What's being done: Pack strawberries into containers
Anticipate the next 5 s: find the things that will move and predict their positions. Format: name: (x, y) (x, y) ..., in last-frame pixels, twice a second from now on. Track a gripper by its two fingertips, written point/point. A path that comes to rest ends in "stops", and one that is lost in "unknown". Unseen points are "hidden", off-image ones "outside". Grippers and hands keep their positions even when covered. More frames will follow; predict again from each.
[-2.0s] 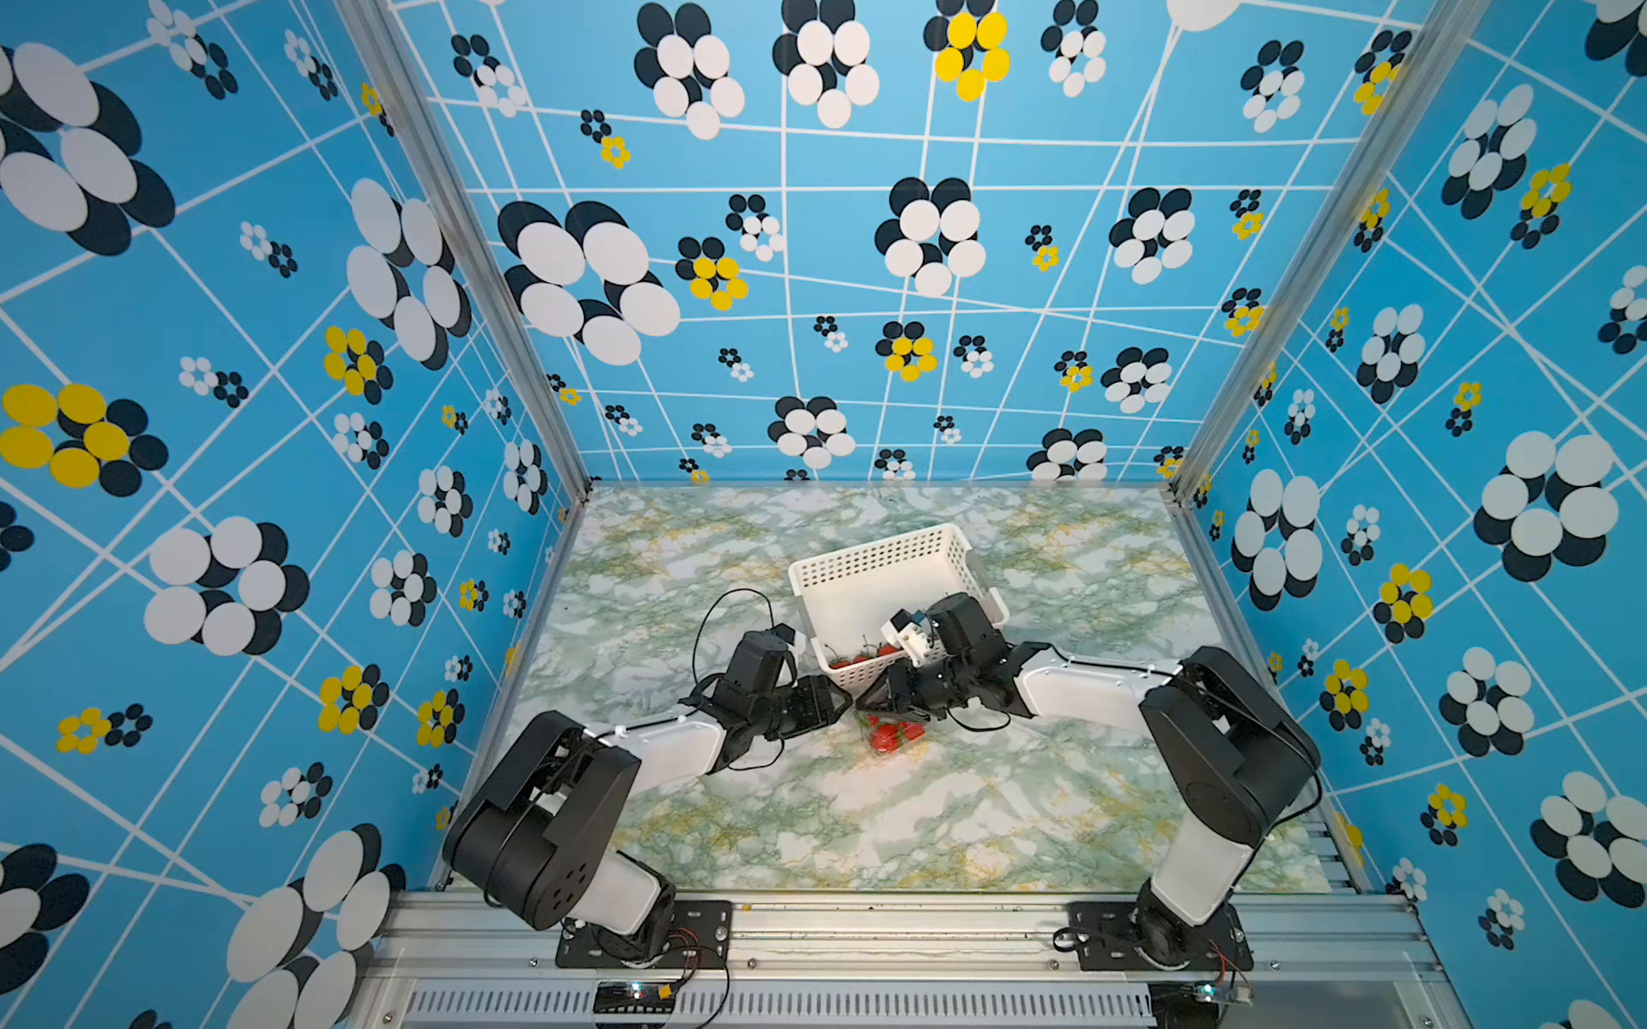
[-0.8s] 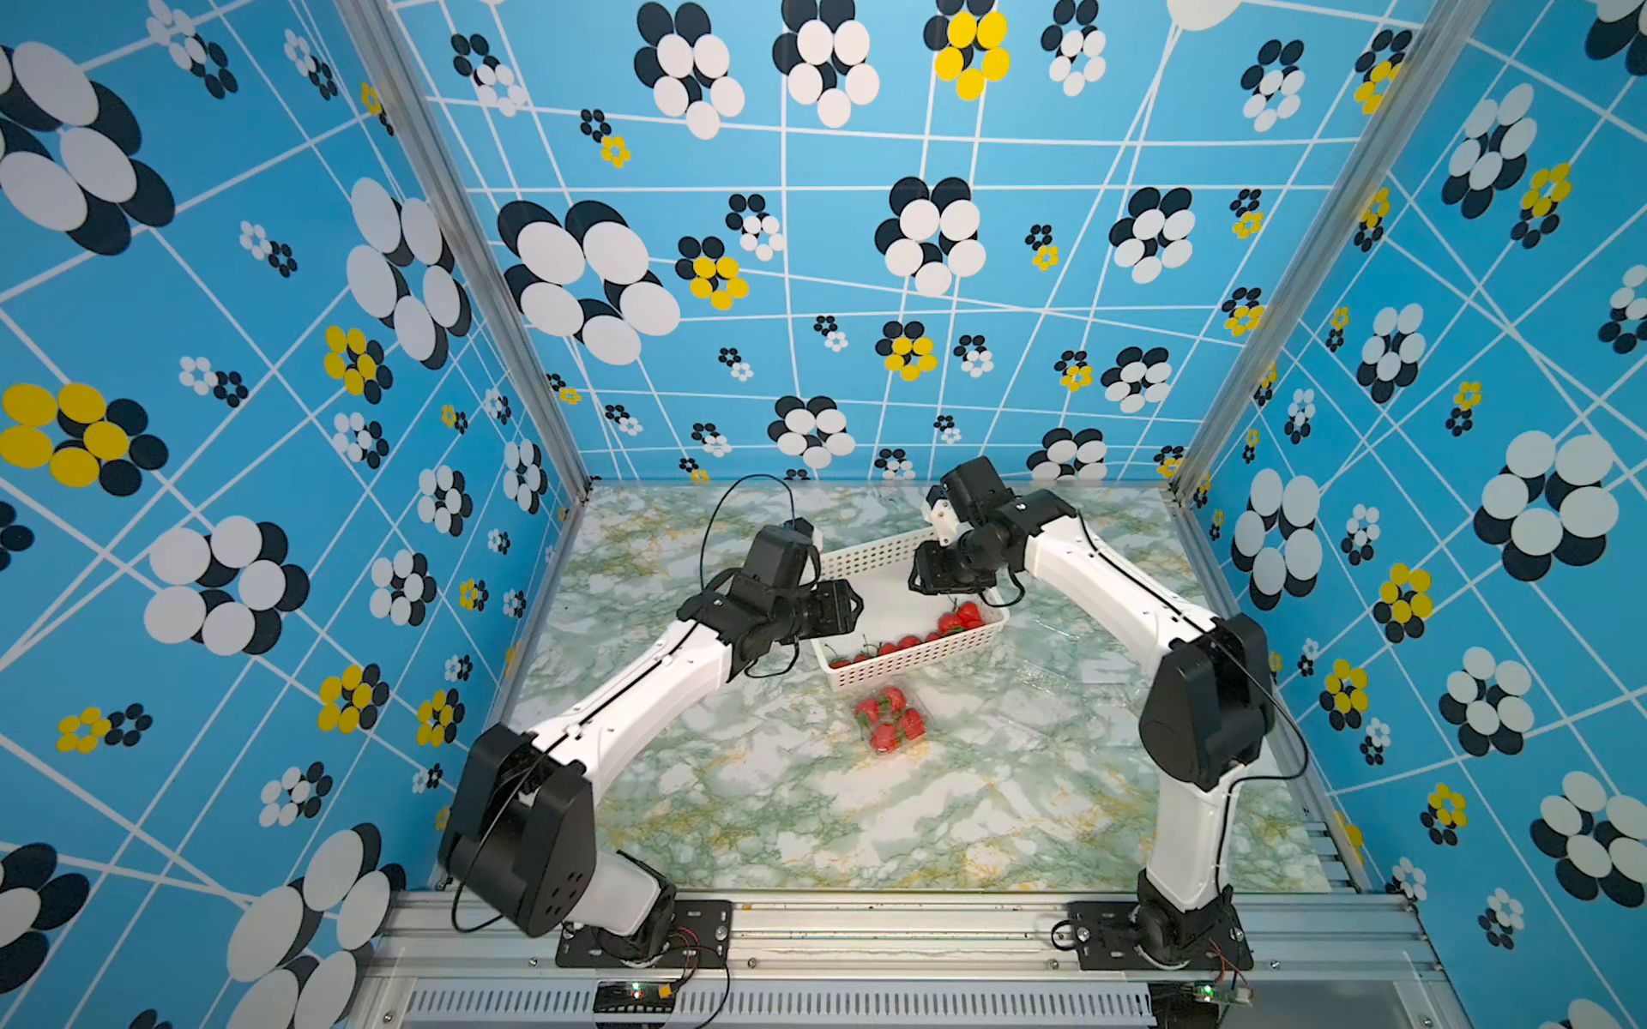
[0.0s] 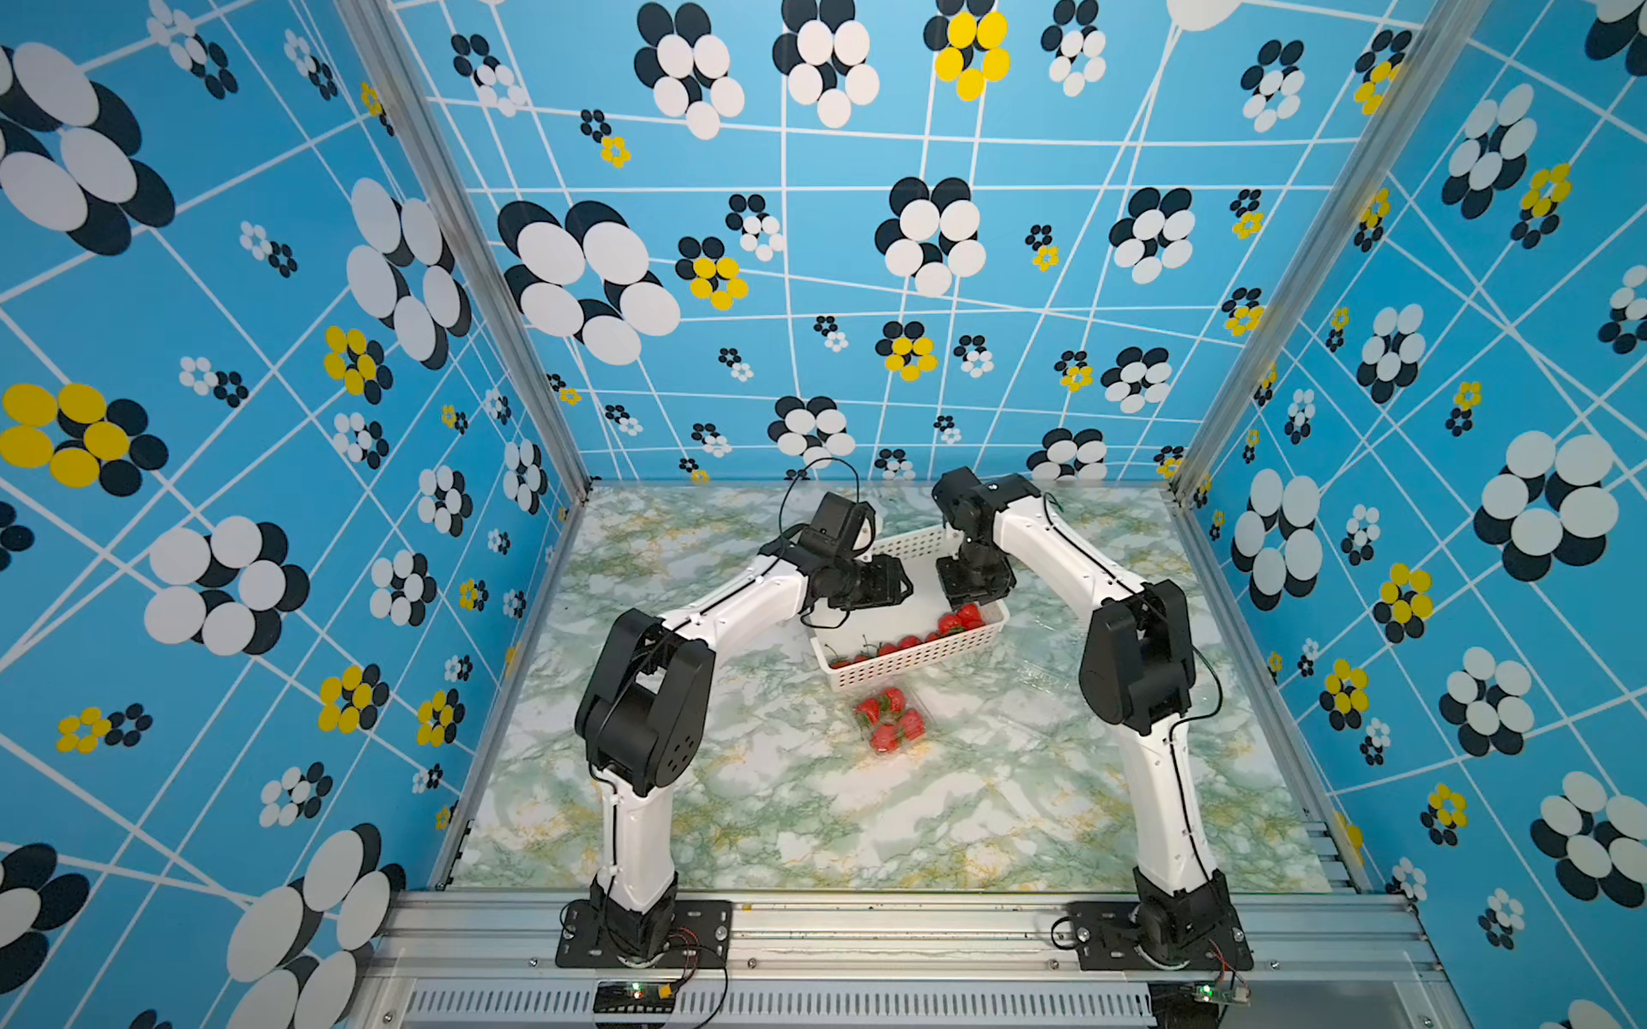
red strawberry: (950, 625) (914, 610) hidden hidden hidden hidden hidden hidden hidden hidden hidden

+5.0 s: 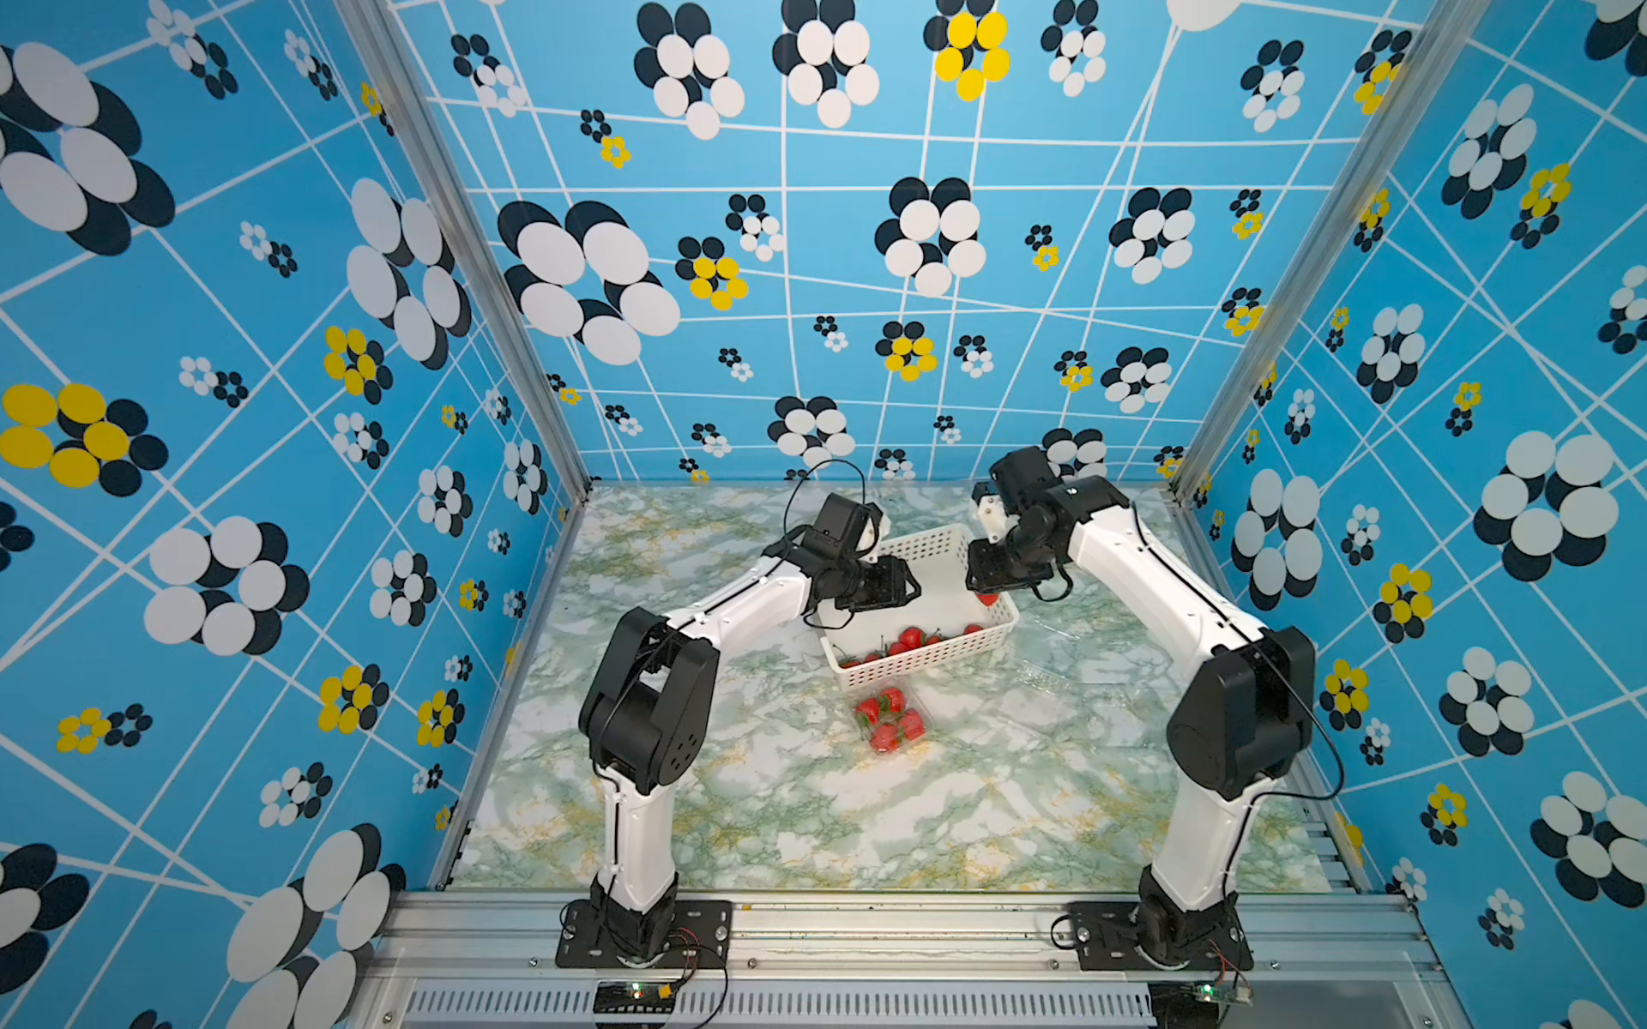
red strawberry: (988, 597) (1027, 689) (1034, 710) stops
robot's left gripper: (893, 596)/(921, 592) (941, 616)/(970, 617) (954, 631)/(984, 633) (950, 632)/(980, 635) (934, 624)/(965, 627) (872, 605)/(903, 603) (830, 602)/(860, 595) stops
robot's right gripper: (969, 585)/(993, 582) (1014, 684)/(1039, 683) (1016, 697)/(1041, 698) (1011, 705)/(1041, 705) (1016, 668)/(1050, 669) (927, 576)/(958, 575) (869, 574)/(898, 572) (864, 590)/(896, 587) (859, 584)/(890, 583) stops

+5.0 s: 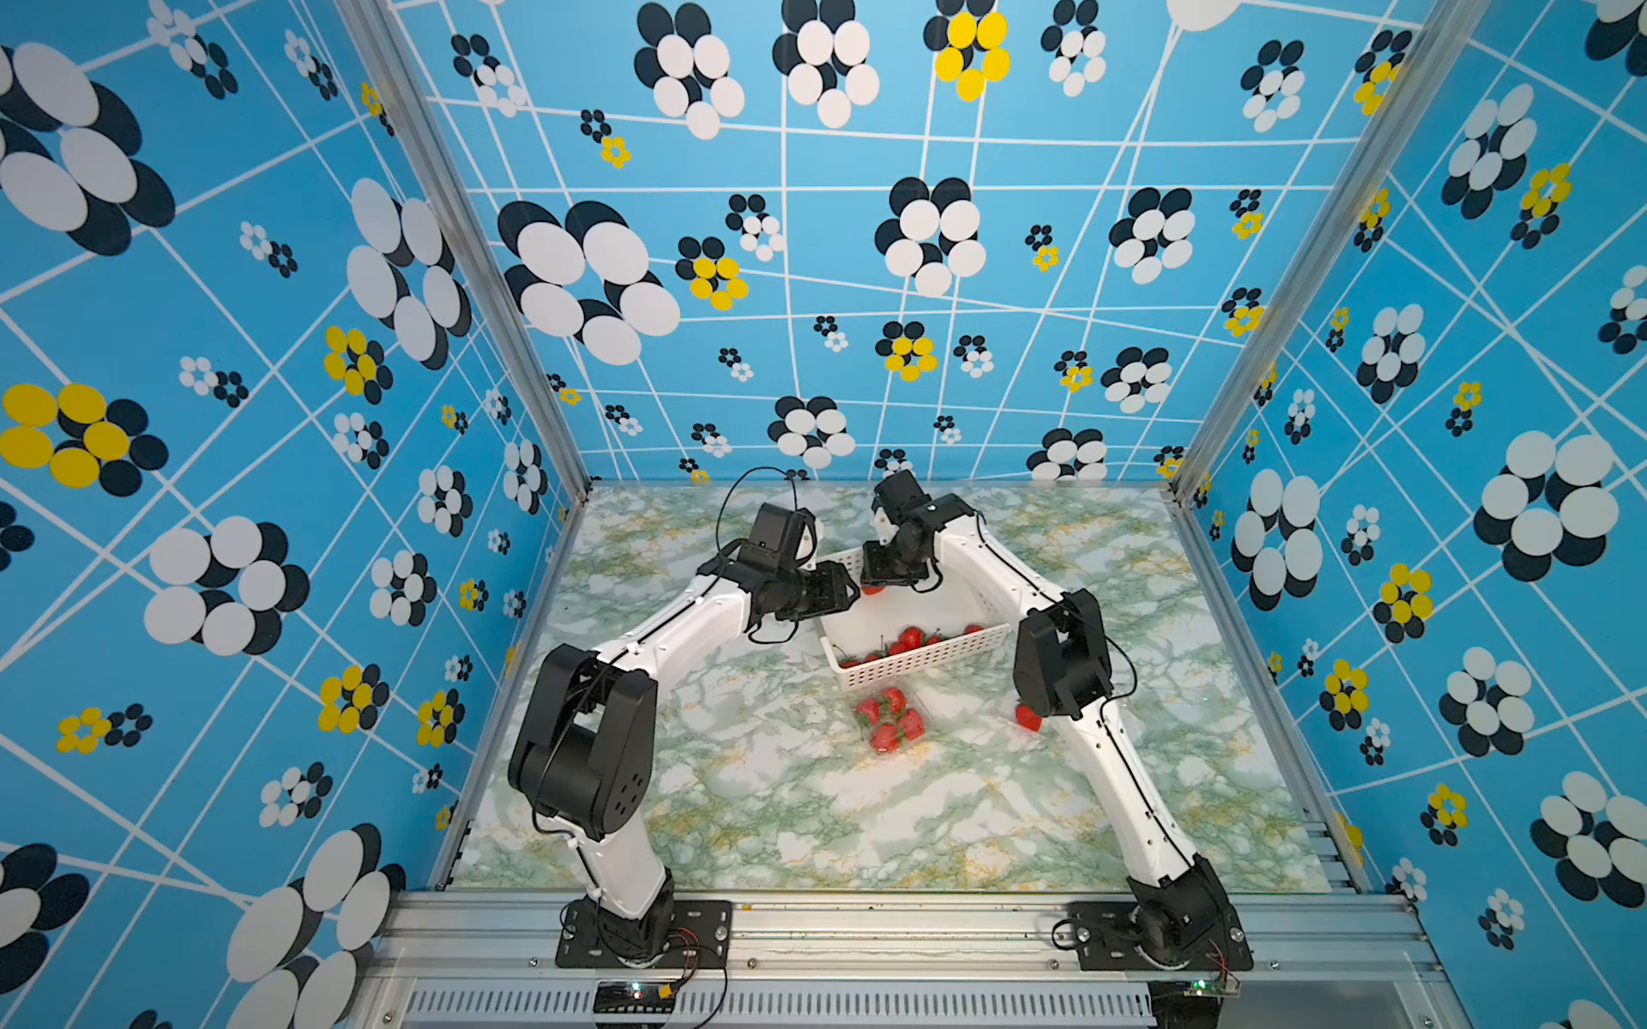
red strawberry: (872, 584) (920, 584) (994, 640) (1044, 697) (1049, 712) stops
robot's left gripper: (830, 599)/(858, 593) (838, 602)/(866, 596) (915, 605)/(946, 606) (965, 659)/(998, 666) (968, 672)/(1001, 679) (969, 669)/(1001, 676) (934, 651)/(966, 655) (865, 625)/(897, 624) stops
robot's right gripper: (864, 581)/(883, 580) (889, 568)/(909, 566) (1011, 645)/(1034, 645) (1044, 699)/(1069, 702) (1042, 710)/(1066, 713) (1033, 703)/(1068, 706) (1018, 645)/(1050, 648) (910, 602)/(936, 599) (899, 632)/(923, 628) stops

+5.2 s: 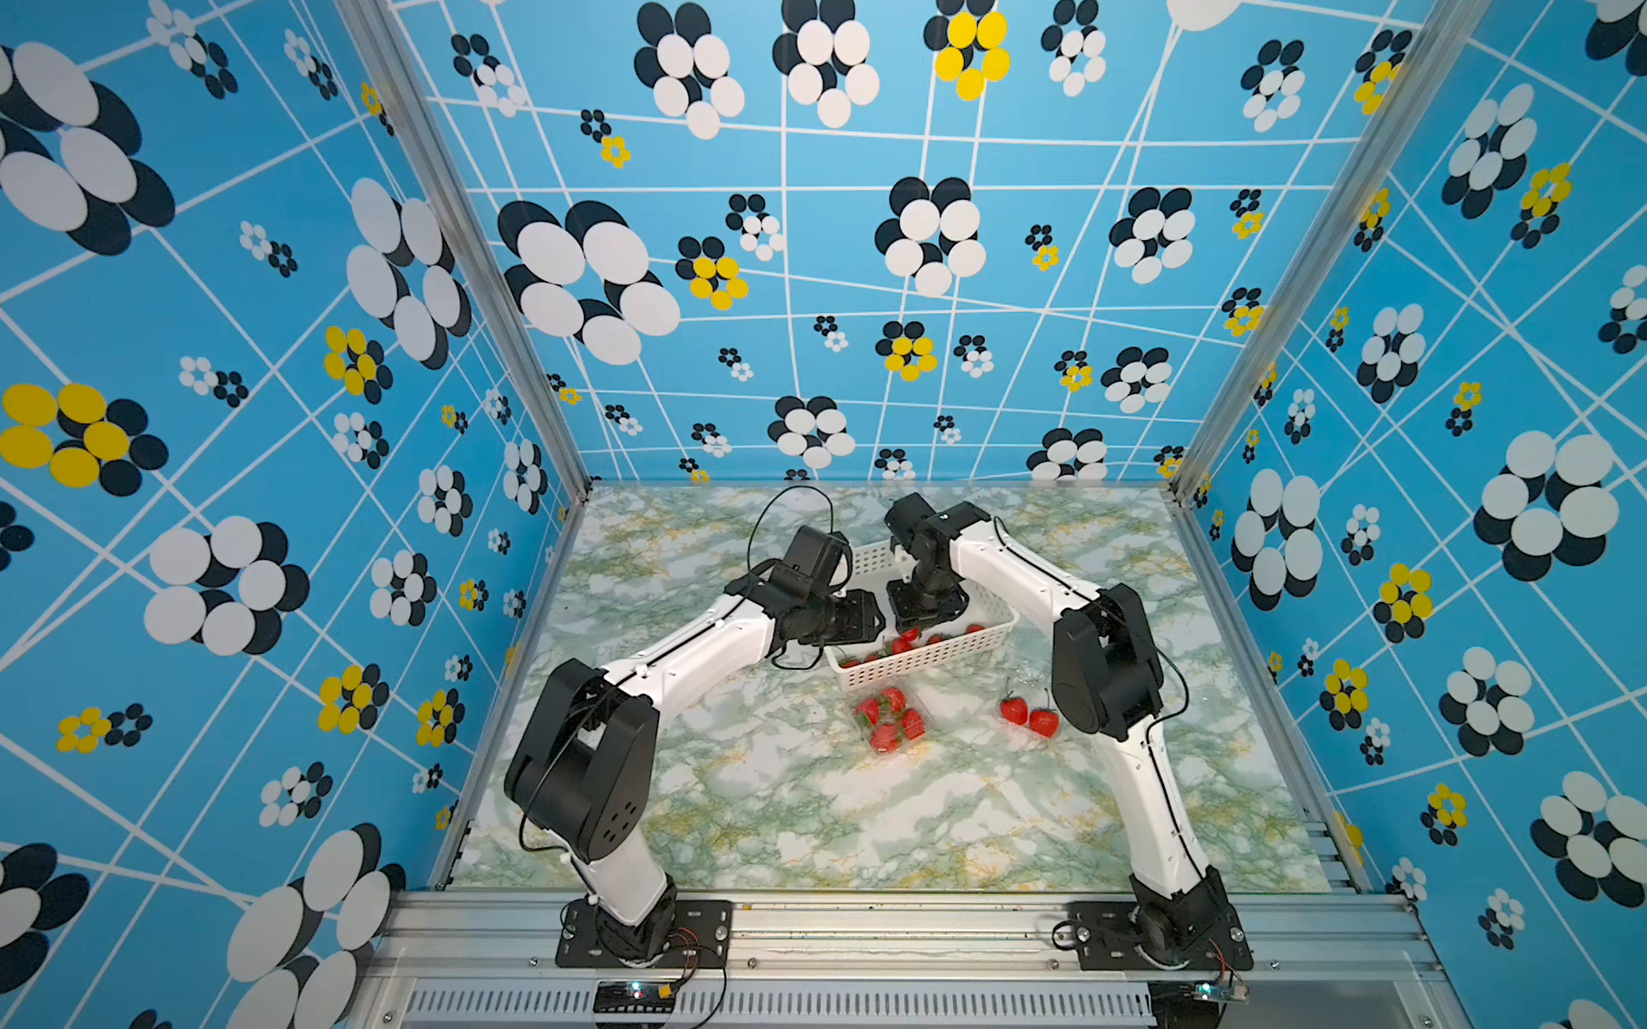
red strawberry: (908, 633) (942, 592) (1017, 662) (1031, 701) stops
robot's left gripper: (853, 627)/(884, 624) (862, 621)/(894, 619) (929, 634)/(962, 637) (955, 653)/(987, 658) (953, 654)/(986, 660) (935, 645)/(968, 650) (911, 639)/(944, 642) (856, 637)/(889, 636) (846, 632)/(878, 630) stops
robot's right gripper: (901, 629)/(922, 625) (932, 589)/(955, 586) (1018, 670)/(1042, 670) (1024, 691)/(1047, 692) (1014, 689)/(1046, 690) (1013, 681)/(1047, 682) (988, 632)/(1016, 632) (913, 634)/(937, 630) (893, 639)/(919, 634) stops

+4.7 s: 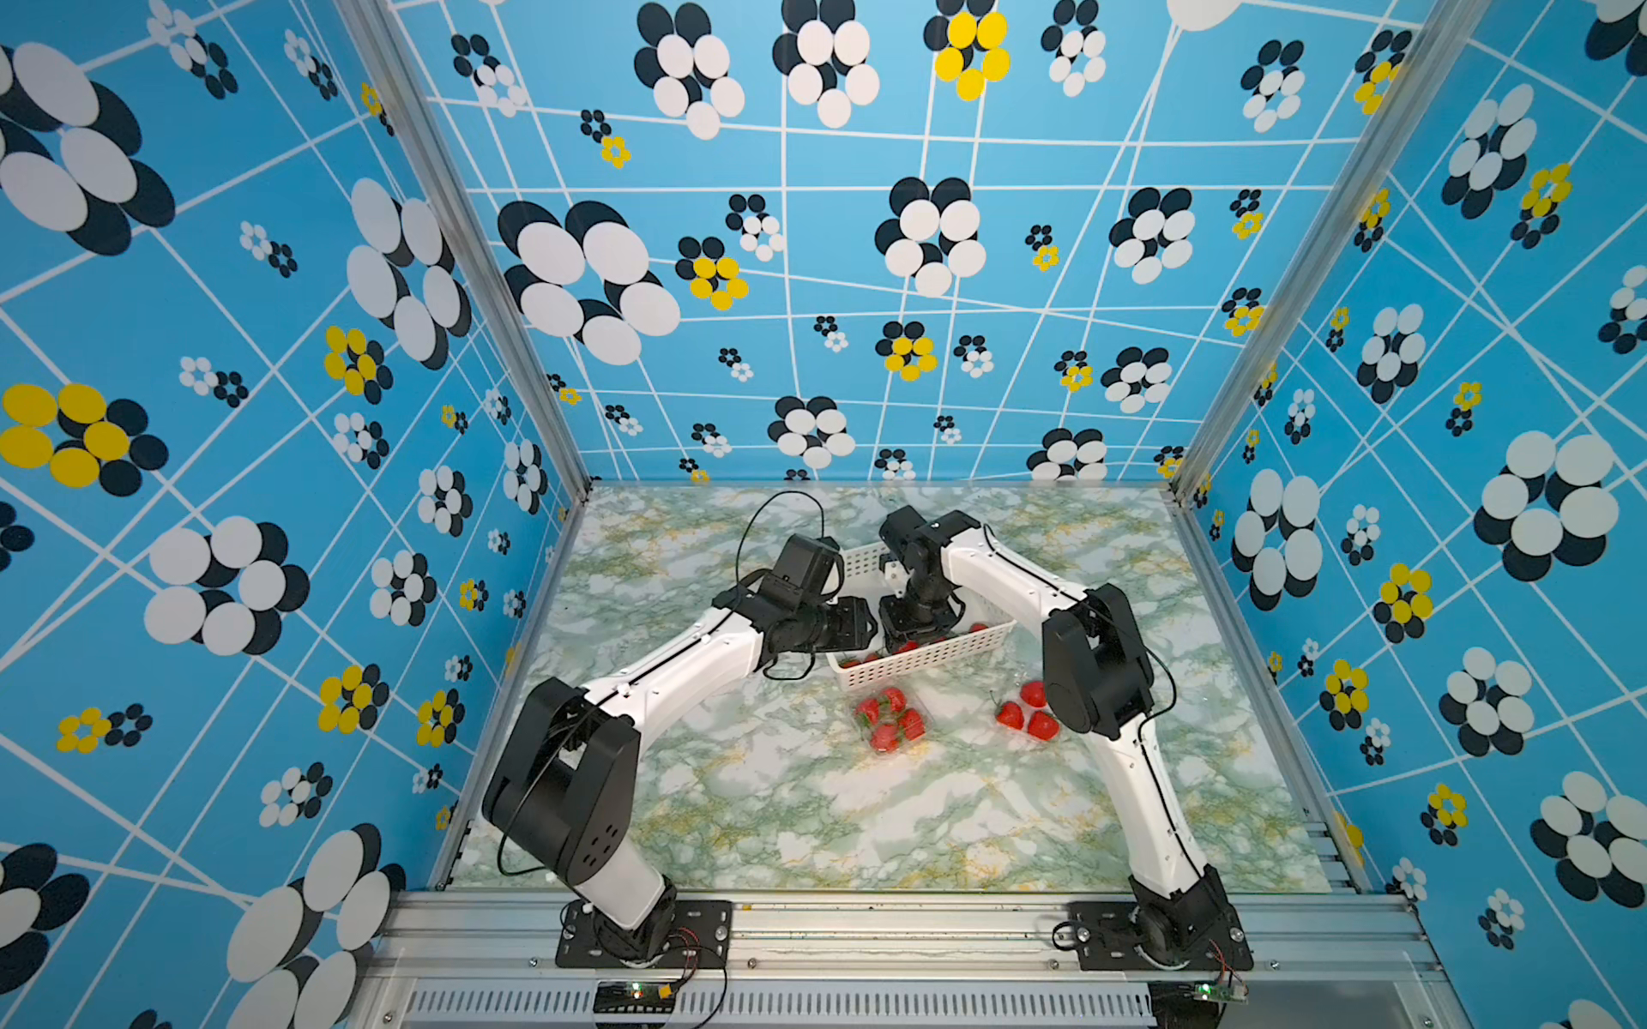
red strawberry: (901, 646) (903, 646) (906, 634) (966, 616) (1021, 684) stops
robot's left gripper: (844, 631)/(876, 628) (840, 636)/(872, 633) (840, 636)/(872, 633) (878, 631)/(910, 632) (950, 665)/(983, 671) (963, 679)/(996, 687) stops
robot's right gripper: (889, 649)/(915, 644) (891, 651)/(914, 646) (894, 636)/(917, 630) (947, 605)/(973, 601) (1012, 680)/(1040, 680) (1022, 690)/(1049, 693) (1025, 691)/(1052, 694) (1022, 694)/(1054, 697) (1023, 691)/(1056, 694) (1022, 684)/(1045, 687) (1017, 694)/(1038, 698)

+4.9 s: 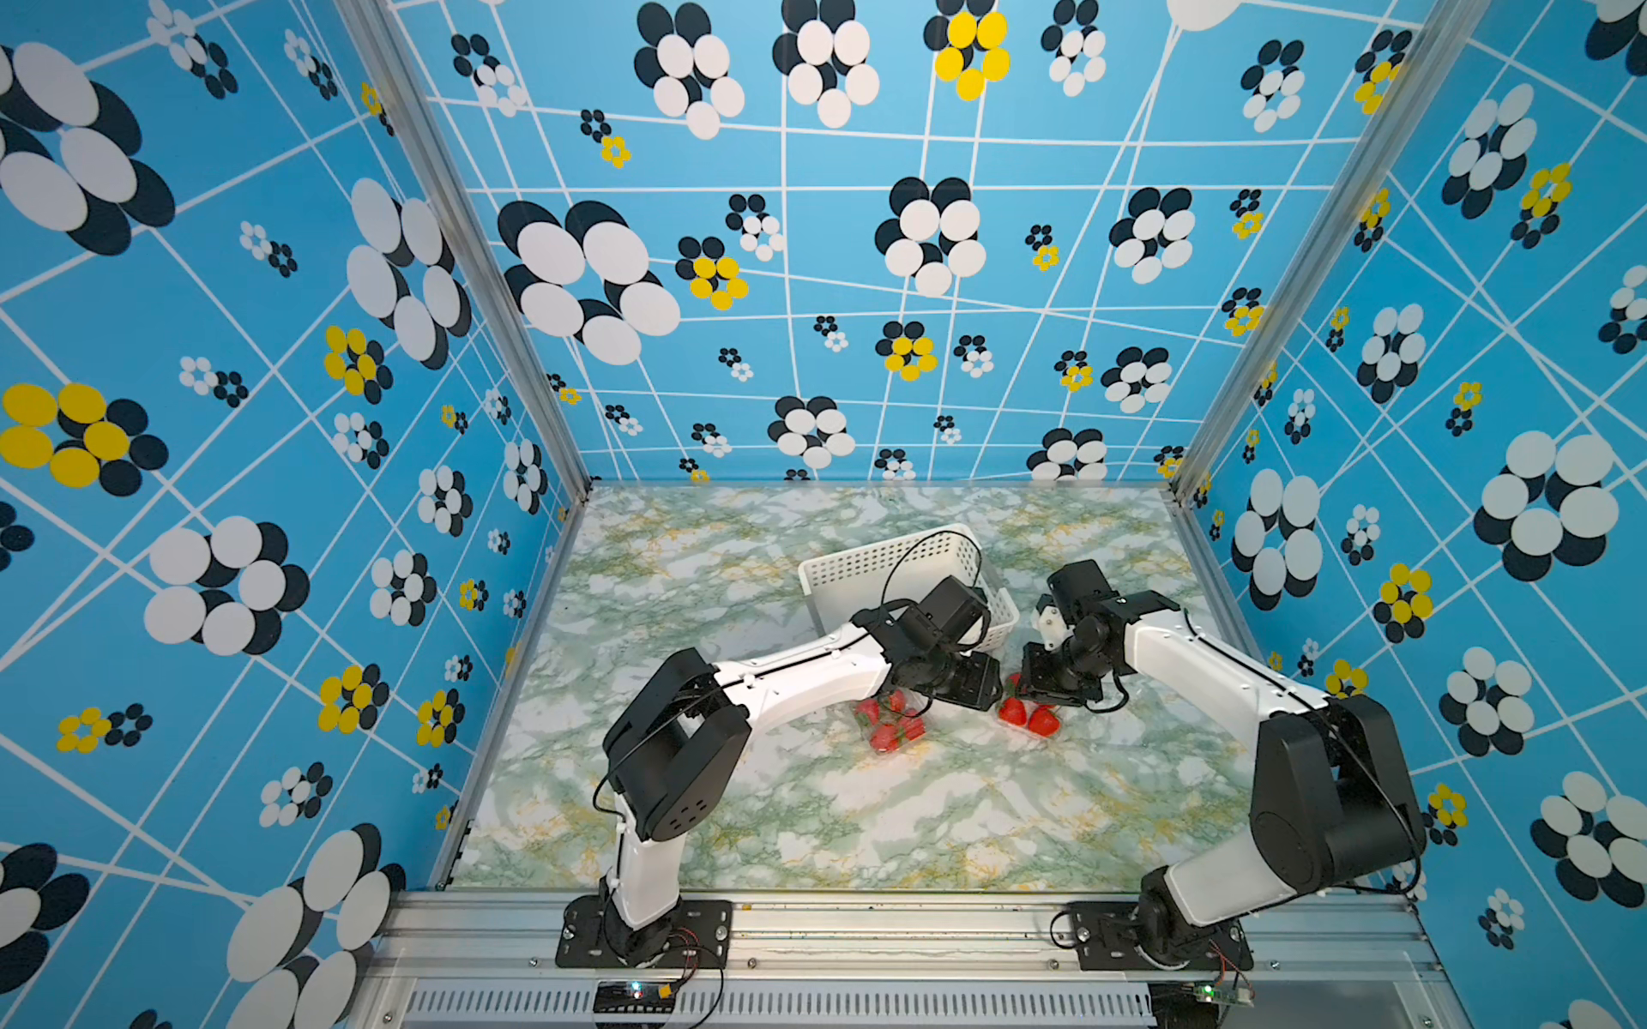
robot's left gripper: (969, 687)/(1001, 695) (964, 703)/(997, 711) (988, 741)/(1019, 751) (985, 753)/(1014, 761) (992, 736)/(1020, 743) (990, 729)/(1016, 734) (983, 721)/(1009, 725) stops
robot's right gripper: (1017, 694)/(1038, 698) (1045, 664)/(1071, 672) (1071, 627)/(1098, 640) (1061, 609)/(1087, 620) (1054, 611)/(1080, 622) (1049, 615)/(1075, 625) (1051, 633)/(1077, 644) (1056, 631)/(1082, 642) (1076, 594)/(1101, 602) (1081, 630)/(1106, 637) (1076, 634)/(1098, 642)

